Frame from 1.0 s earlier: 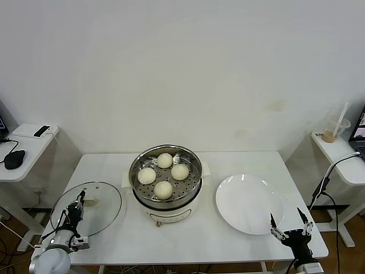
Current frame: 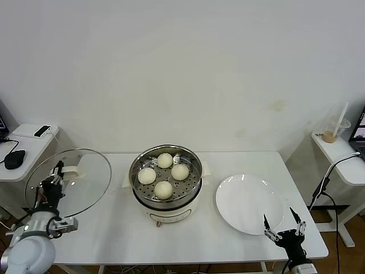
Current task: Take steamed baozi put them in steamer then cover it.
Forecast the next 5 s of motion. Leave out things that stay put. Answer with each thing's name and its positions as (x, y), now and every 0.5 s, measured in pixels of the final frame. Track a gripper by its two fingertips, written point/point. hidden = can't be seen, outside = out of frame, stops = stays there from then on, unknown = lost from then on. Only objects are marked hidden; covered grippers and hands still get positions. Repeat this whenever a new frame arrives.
glass lid with cream handle: (68, 184) (102, 173) (133, 168) (157, 167) (165, 171) stops
robot's left gripper: (62, 163)/(63, 164) (94, 152)/(95, 154) (131, 148)/(132, 150) (155, 147)/(155, 149) (163, 151)/(163, 152) (165, 153)/(166, 154) (164, 153)/(165, 155) (162, 149)/(164, 160) (156, 154)/(164, 171) (115, 175)/(141, 185) (90, 210)/(118, 211)
robot's right gripper: (291, 208)/(266, 213) (284, 210)/(259, 216) (274, 212)/(251, 218) (270, 214)/(247, 221) (267, 215)/(245, 222) (266, 215)/(244, 223) (266, 216)/(243, 223) (265, 217)/(243, 224) (266, 218)/(244, 226) (265, 216)/(243, 225) (262, 219)/(239, 226)

